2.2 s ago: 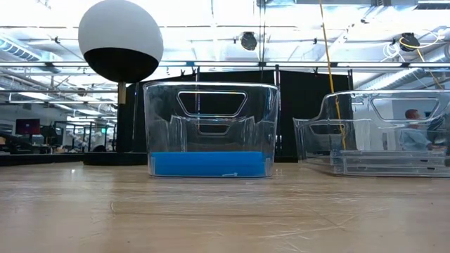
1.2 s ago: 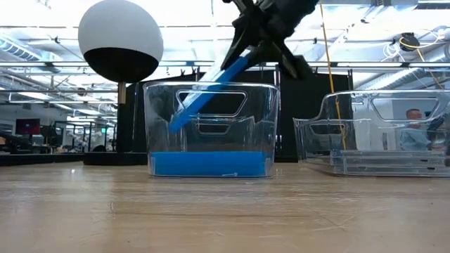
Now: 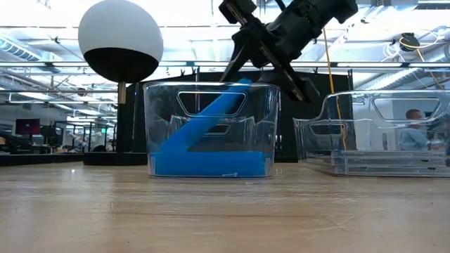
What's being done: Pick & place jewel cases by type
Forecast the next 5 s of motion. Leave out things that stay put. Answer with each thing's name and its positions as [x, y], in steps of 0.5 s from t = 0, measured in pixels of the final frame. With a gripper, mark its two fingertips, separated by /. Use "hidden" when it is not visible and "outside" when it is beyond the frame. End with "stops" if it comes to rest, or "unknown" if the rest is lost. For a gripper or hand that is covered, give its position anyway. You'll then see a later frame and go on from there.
translucent blue jewel case: [204, 118] [212, 145] stops
right gripper: [218, 85]/[232, 91] [245, 84]/[260, 96] outside outside outside outside [335, 31]/[335, 34] [347, 42]/[348, 45] [348, 55]/[349, 57] [347, 59]/[347, 62] [347, 58]/[347, 62]

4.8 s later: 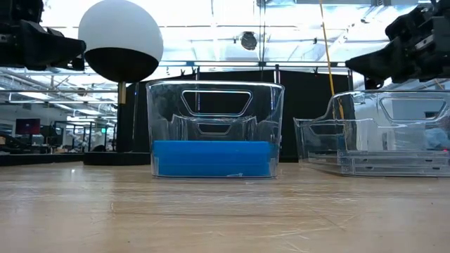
left gripper: [85, 44]/[84, 48] [92, 54]/[91, 58] stops
right gripper: [346, 62]/[346, 65] [348, 53]/[348, 56] [342, 58]/[342, 62] stops

